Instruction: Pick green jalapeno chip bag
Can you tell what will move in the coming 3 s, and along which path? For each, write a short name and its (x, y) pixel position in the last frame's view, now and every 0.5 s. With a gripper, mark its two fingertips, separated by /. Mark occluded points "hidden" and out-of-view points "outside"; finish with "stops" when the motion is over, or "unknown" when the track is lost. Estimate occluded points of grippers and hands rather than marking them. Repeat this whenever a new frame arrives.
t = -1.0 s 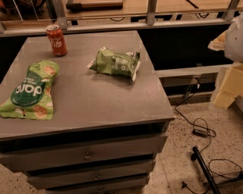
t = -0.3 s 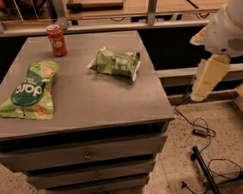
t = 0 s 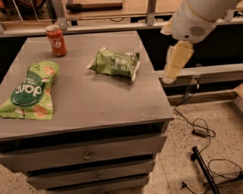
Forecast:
robot gripper with yellow fingers: (167, 81)/(161, 32) (136, 72)/(131, 31) (115, 75)/(115, 42) (110, 78)/(113, 53) (110, 75)/(113, 58) (111, 72)/(113, 61) (111, 71)/(113, 61)

